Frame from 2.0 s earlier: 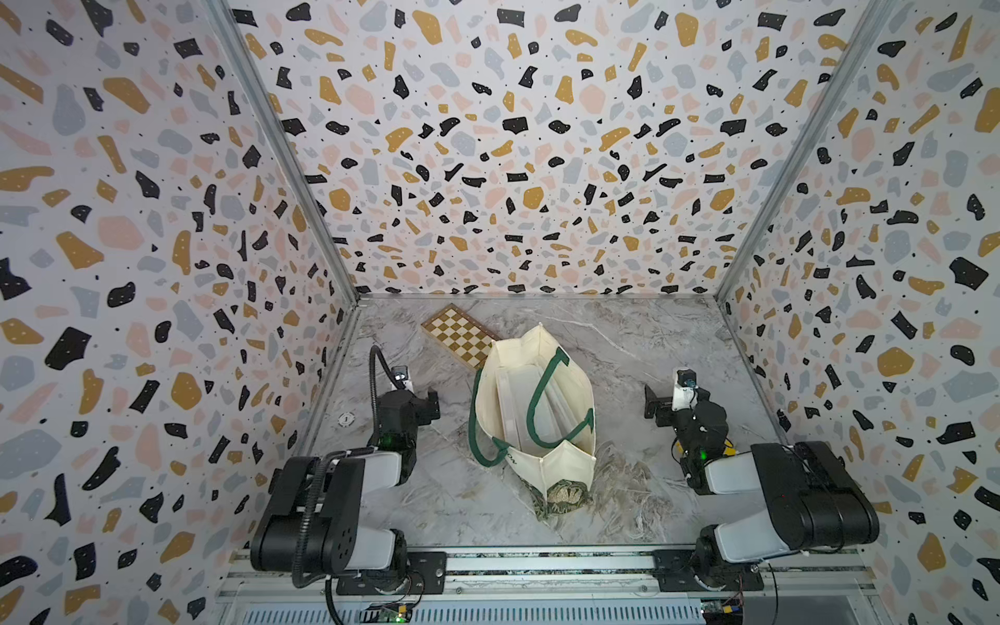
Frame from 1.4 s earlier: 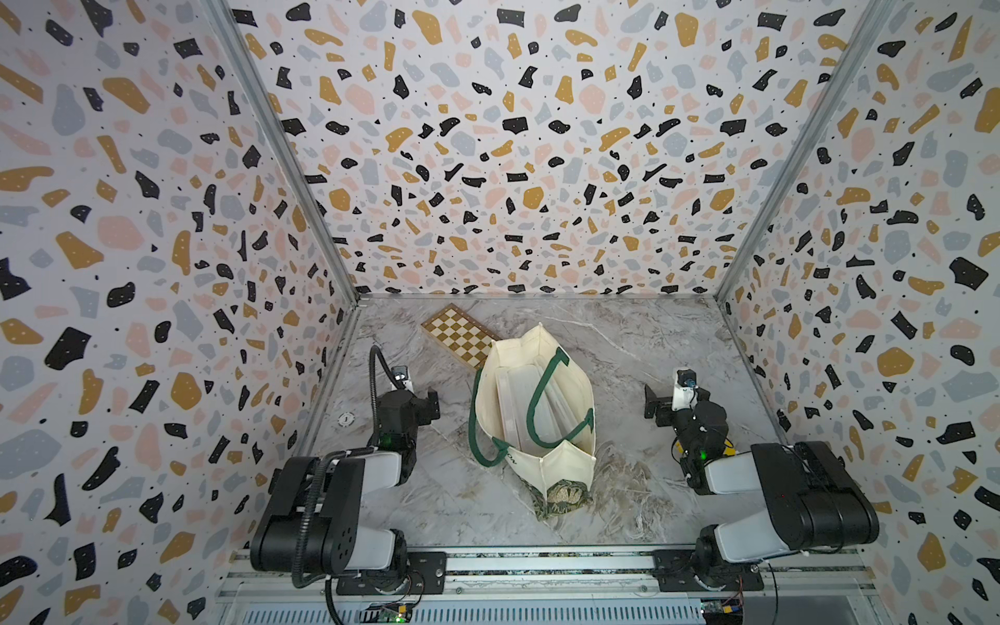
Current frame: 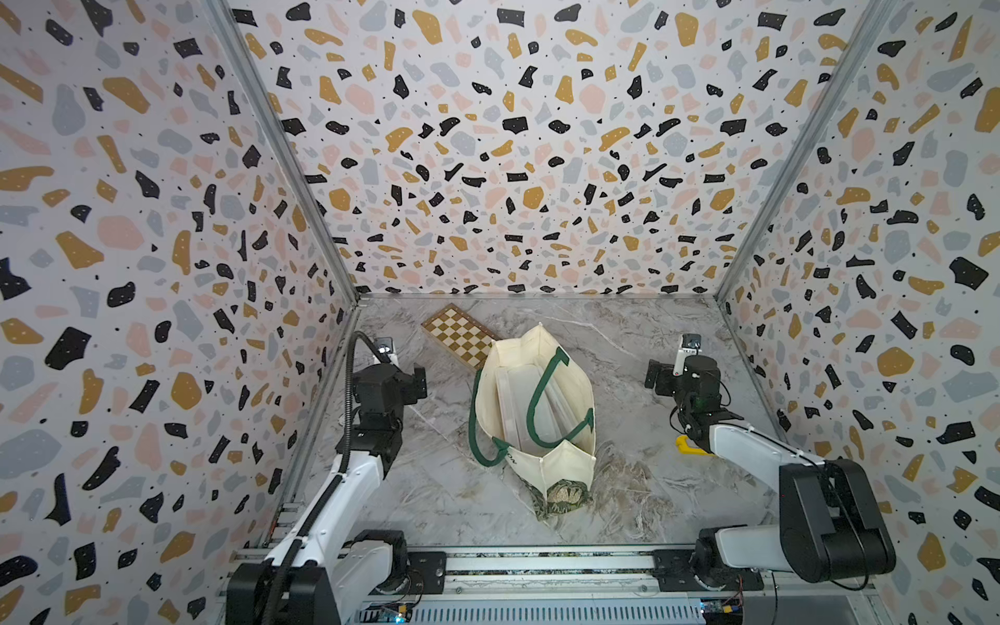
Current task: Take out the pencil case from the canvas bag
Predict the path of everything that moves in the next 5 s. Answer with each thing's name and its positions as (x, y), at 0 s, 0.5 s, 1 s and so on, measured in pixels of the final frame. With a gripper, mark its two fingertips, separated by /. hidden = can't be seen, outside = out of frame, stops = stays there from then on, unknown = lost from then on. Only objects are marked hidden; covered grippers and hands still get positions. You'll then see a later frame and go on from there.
cream canvas bag with green handles: (534, 417) (534, 417) (534, 417) (536, 418) (539, 422) (543, 425) (539, 427) (525, 427) (520, 441) stops
translucent plastic pencil case: (530, 405) (530, 405) (530, 405) (531, 405) (536, 406) (540, 407) (538, 411) (529, 418) (529, 435) stops
robot's left gripper: (369, 366)/(413, 363) (390, 352)/(435, 357) (428, 371)/(465, 373) (461, 371)/(497, 377) (470, 373)/(489, 376) (478, 372)/(478, 372) (486, 348)/(486, 348) (494, 345)/(494, 345) (494, 369)/(494, 369) (502, 366)/(502, 366) (508, 356)/(508, 356)
robot's right gripper: (652, 361)/(691, 367) (637, 369)/(677, 376) (609, 366)/(650, 368) (519, 373)/(562, 361) (507, 396)/(547, 385) (551, 408)/(590, 405) (556, 428)/(594, 423) (511, 462)/(549, 445) (548, 432)/(585, 423) (517, 436)/(553, 418) (503, 445)/(540, 433)

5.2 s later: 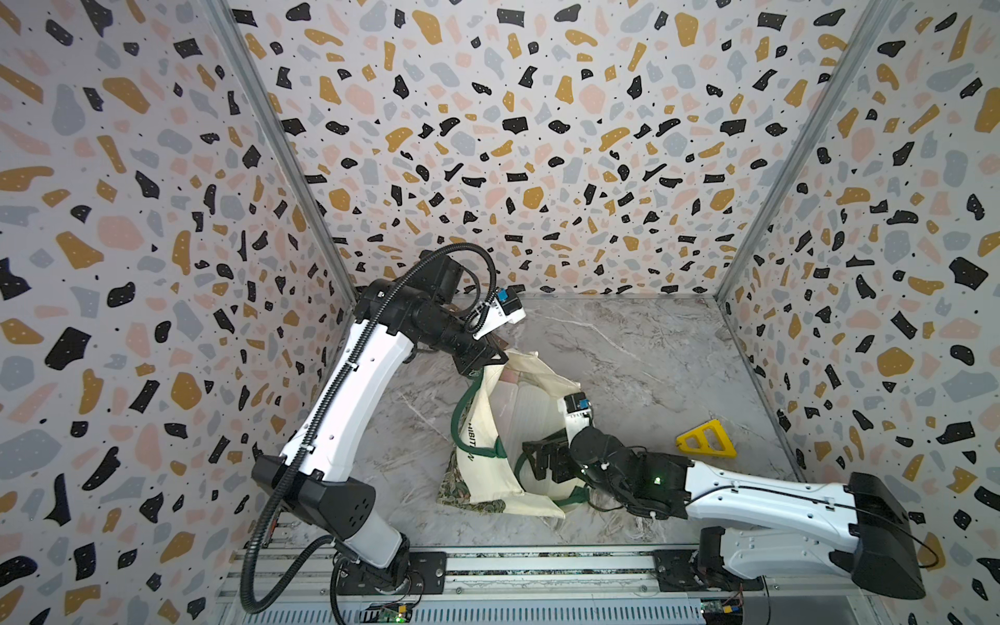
cream canvas bag with green handles: (517, 438) (522, 444) (522, 447) (517, 431) (512, 431) (514, 436) (514, 437) (517, 434) (524, 426) (531, 417) (524, 425)
robot's right gripper: (524, 444)/(562, 435) (562, 443)/(596, 440) (551, 435)/(589, 431) (549, 430)/(585, 425) (536, 442)/(570, 443) (542, 422)/(568, 430) (547, 417)/(557, 420) (572, 397)/(574, 398) (621, 401)/(628, 403) (600, 390)/(628, 385) (484, 476)/(516, 454)

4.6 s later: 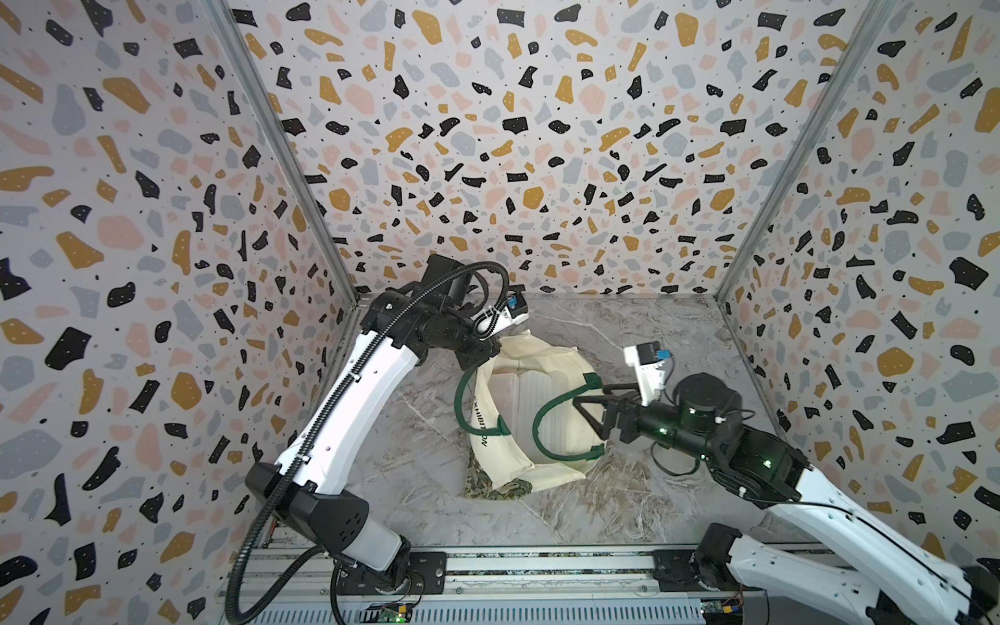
cream canvas bag with green handles: (533, 416) (522, 427) (512, 436) (507, 438) (503, 441) (507, 441) (508, 441) (506, 441) (505, 442) (525, 442) (525, 442)
translucent plastic pencil case: (536, 414) (523, 427) (512, 438) (508, 440) (505, 442) (507, 442) (508, 442) (507, 443) (506, 444) (525, 445) (525, 445)
robot's left gripper: (502, 345)/(503, 345) (510, 342)/(511, 342) (514, 361)/(514, 361) stops
robot's right gripper: (572, 400)/(601, 390) (471, 488)/(503, 464) (500, 446)/(534, 440) (495, 437)/(530, 434) (509, 427)/(547, 424) (585, 426)/(614, 431) (506, 471)/(539, 456) (486, 495)/(512, 475) (506, 479)/(509, 477) (599, 466)/(615, 467) (621, 441)/(667, 454)

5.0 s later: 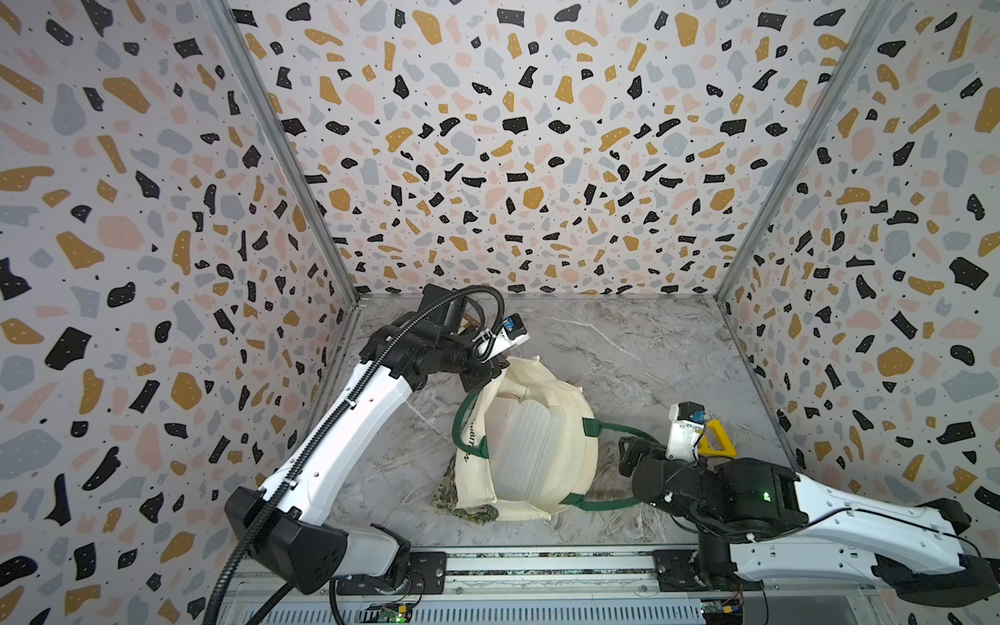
cream canvas bag with green handles: (525, 442) (524, 442) (522, 442) (519, 440) (518, 437) (516, 432) (513, 426) (507, 423) stops
translucent plastic pencil case: (525, 445) (525, 445) (525, 445) (525, 443) (524, 440) (521, 437) (518, 431) (513, 426) stops
robot's left gripper: (510, 362)/(510, 362) (510, 362)/(510, 362) (509, 362)/(509, 362) (508, 361)/(508, 361) (504, 358)/(504, 359) (471, 309)/(502, 343) (437, 358)/(478, 383) (458, 414)/(488, 427) (474, 418)/(484, 422) (461, 422)/(495, 437) (488, 435)/(488, 436)
robot's right gripper: (621, 441)/(667, 454) (635, 421)/(679, 427) (516, 452)/(545, 432) (482, 475)/(497, 459) (475, 478)/(483, 470) (480, 465)/(482, 464) (480, 460)/(481, 459) stops

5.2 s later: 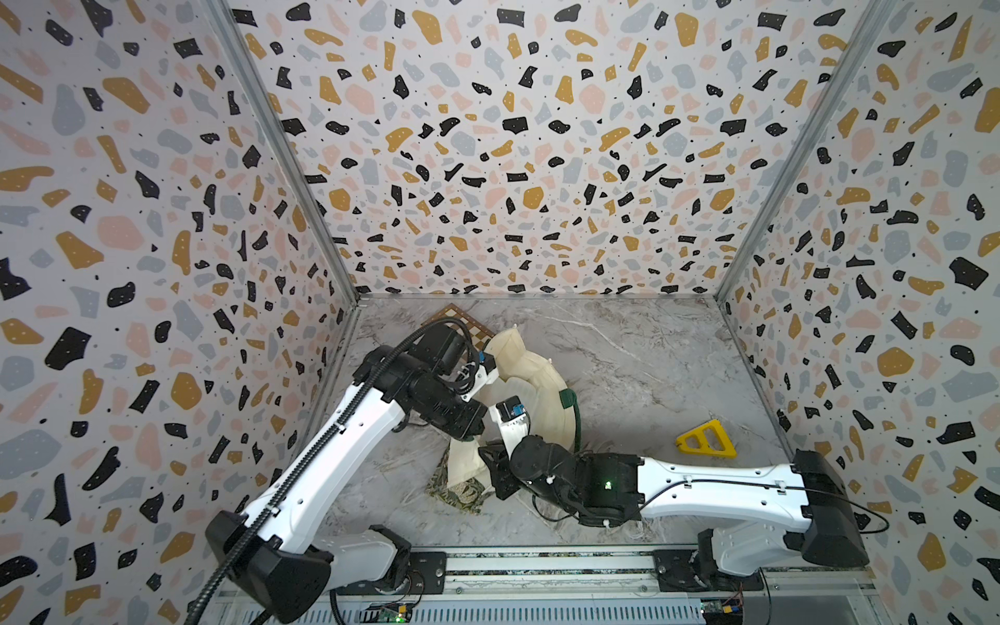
cream canvas bag with green handles: (508, 414) (506, 408) (509, 408) (509, 409) (508, 410) (500, 411) (500, 411) (500, 414) (496, 416) (494, 416) (481, 411)
robot's left gripper: (483, 428)/(484, 428) (473, 394)/(474, 395) (479, 396)/(479, 396) (482, 403)/(482, 403) (481, 405)/(481, 406) stops
robot's right gripper: (479, 452)/(487, 447) (519, 432)/(552, 420) (514, 442)/(545, 440) (538, 438)/(564, 444) (529, 436)/(551, 443) (531, 421)/(536, 423) (541, 422)/(547, 422) (541, 426)/(546, 426) (526, 433)/(532, 433) (508, 442)/(520, 438) (506, 428)/(512, 427)

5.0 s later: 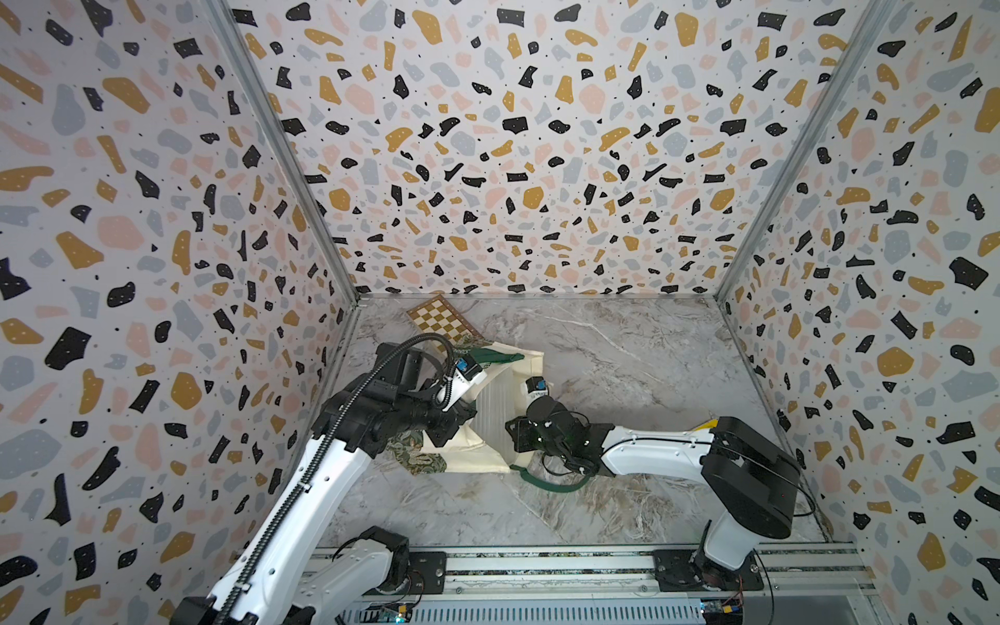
cream canvas bag with green handles: (480, 411) (488, 414) (493, 414) (497, 414) (500, 413) stops
translucent plastic pencil case: (498, 416) (525, 425) (551, 420) (578, 402) (606, 365) (623, 344) (624, 344) (627, 349) (616, 353) stops
robot's right gripper: (506, 428)/(512, 427) (532, 441)/(538, 440) (562, 432)/(568, 432) (588, 415)/(594, 415) (611, 374)/(617, 375) (630, 352)/(635, 354) (627, 346)/(632, 349) (627, 356)/(631, 359) (622, 352)/(627, 356) (617, 350)/(637, 364) (598, 359)/(627, 372)

